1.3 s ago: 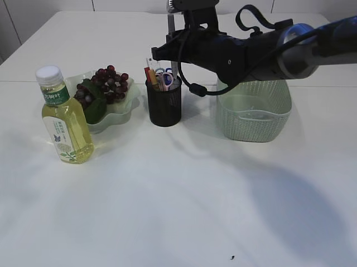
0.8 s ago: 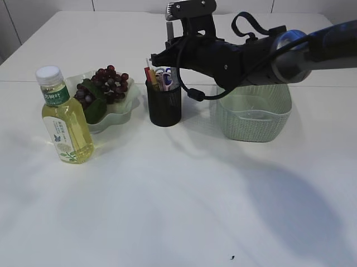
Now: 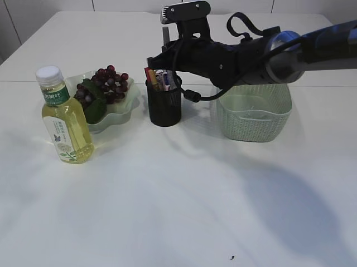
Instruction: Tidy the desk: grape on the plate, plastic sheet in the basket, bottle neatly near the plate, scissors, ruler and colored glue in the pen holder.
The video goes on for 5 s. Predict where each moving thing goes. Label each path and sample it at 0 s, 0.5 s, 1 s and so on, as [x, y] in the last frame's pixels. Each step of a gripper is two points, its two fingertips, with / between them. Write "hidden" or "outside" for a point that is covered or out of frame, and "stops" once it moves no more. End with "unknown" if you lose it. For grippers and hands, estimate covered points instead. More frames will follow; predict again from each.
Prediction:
silver glitter glue tube: [169, 59] [162, 98] stops
robot's right gripper: [165, 52]/[169, 51] [159, 56]/[173, 52] [161, 49]/[176, 45] [185, 35]/[207, 31] [200, 48]/[230, 42] outside outside outside stops

